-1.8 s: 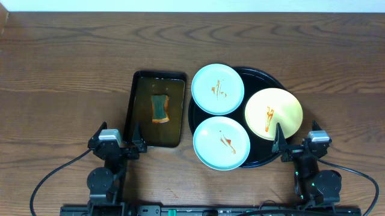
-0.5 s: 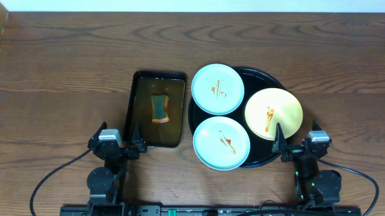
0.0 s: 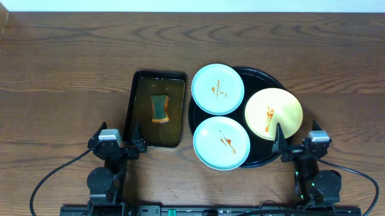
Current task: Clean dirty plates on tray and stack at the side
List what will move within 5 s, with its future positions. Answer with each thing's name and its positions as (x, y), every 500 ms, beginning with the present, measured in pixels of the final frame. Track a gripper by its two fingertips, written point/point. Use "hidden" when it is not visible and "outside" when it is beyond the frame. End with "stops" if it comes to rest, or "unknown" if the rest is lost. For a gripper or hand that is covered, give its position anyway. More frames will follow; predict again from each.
robot's left gripper: (109, 125)/(139, 127) (113, 126)/(141, 127) (114, 123)/(142, 123) (114, 120)/(142, 120) (114, 120)/(142, 120) (114, 120)/(142, 120) (112, 114)/(141, 113) (113, 109)/(142, 107) (116, 102)/(144, 101) (141, 89)/(162, 91) (156, 102)/(169, 103)
robot's right gripper: (279, 124)/(311, 122) (278, 124)/(310, 123) (277, 122)/(309, 122) (276, 116)/(307, 115) (276, 115)/(307, 114) (276, 115)/(307, 115) (276, 115)/(307, 115) (278, 113)/(309, 114) (277, 107)/(307, 107) stops

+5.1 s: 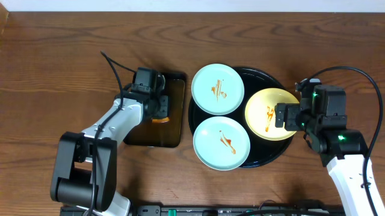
green and orange sponge: (160, 109) (160, 110) (159, 115) (160, 110) (160, 109) (160, 107) (161, 106) (162, 99) (161, 88) (161, 84) (169, 95)
robot's left gripper: (157, 102)/(168, 103) (159, 105)/(165, 106) (161, 109)/(162, 109) (160, 104)/(161, 104) (160, 104)/(161, 104) (160, 104)/(161, 104) (160, 104)/(161, 104) (161, 94)/(162, 94) (158, 81)/(159, 81) (158, 81)/(159, 81) (165, 92)/(166, 92)
robot's right gripper: (276, 108)/(306, 107) (276, 109)/(306, 108) (269, 124)/(285, 124) (258, 138)/(263, 138) (250, 146)/(254, 146) (249, 149)/(253, 149) (249, 147)/(251, 148) (250, 146)/(250, 146) stops

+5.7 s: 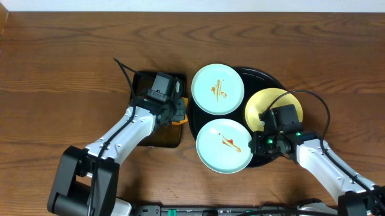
green and orange sponge: (180, 111) (185, 111) (195, 107) (231, 127) (242, 142) (245, 149) (233, 140) (218, 128) (197, 116) (163, 111) (159, 110)
robot's left gripper: (180, 107)/(181, 107) (186, 107)/(186, 107) (195, 102)/(196, 103) (231, 126)/(232, 126) (242, 141)/(242, 141) (244, 148)/(245, 148) (230, 136)/(231, 136) (212, 128)/(213, 128) (194, 114)/(195, 114) (159, 103)/(159, 103) (157, 103)/(158, 103)

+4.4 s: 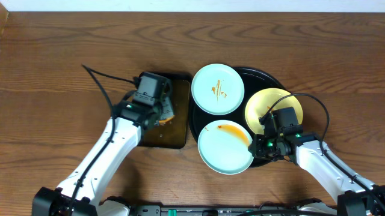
light blue plate: (226, 147) (225, 146) (238, 143) (244, 139) (246, 146) (244, 137) (246, 149) (249, 150) (245, 132) (240, 149) (246, 154)
robot's right gripper: (250, 149)/(251, 149) (251, 145)/(251, 145) (269, 139)/(269, 139) (270, 130)/(270, 130) (275, 145)/(275, 145) (273, 139)/(273, 139) (273, 138)/(273, 138) (277, 150)/(277, 150) (271, 132)/(271, 132) (270, 154)/(270, 154) (274, 153)/(274, 153)

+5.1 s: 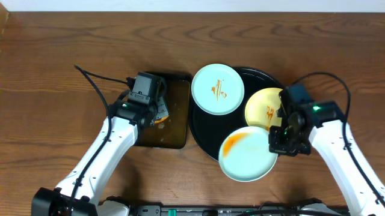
light blue plate: (248, 154) (248, 155) (242, 158) (241, 158) (235, 155) (236, 147) (240, 140) (243, 132) (249, 124) (249, 130) (249, 130)
yellow plate: (274, 113) (271, 112) (268, 112) (267, 112) (267, 113) (266, 108) (264, 103) (263, 100) (265, 100) (270, 103) (270, 103)
robot's right gripper: (277, 150)/(277, 150) (283, 138)/(285, 138) (270, 154)/(279, 155) (263, 166)/(273, 169) (261, 163)/(261, 163) (263, 149)/(263, 149) (271, 144)/(271, 144) (274, 130)/(274, 130) (281, 117)/(281, 117) (278, 125)/(286, 124) (276, 134)/(283, 135)

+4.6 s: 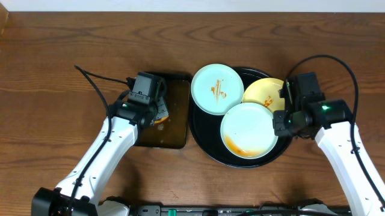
light blue plate: (249, 130) (248, 130) (248, 131) (245, 134) (249, 128) (263, 142) (276, 143) (275, 134) (259, 117) (250, 103) (254, 98)
robot's right gripper: (279, 125)/(287, 125) (276, 135)/(282, 136) (270, 138)/(274, 139) (271, 139)/(271, 139) (277, 132)/(277, 132) (294, 146)/(294, 146) (309, 148)/(309, 148) (307, 132)/(307, 132) (285, 105)/(285, 105) (273, 91)/(273, 91) (271, 86)/(271, 86)

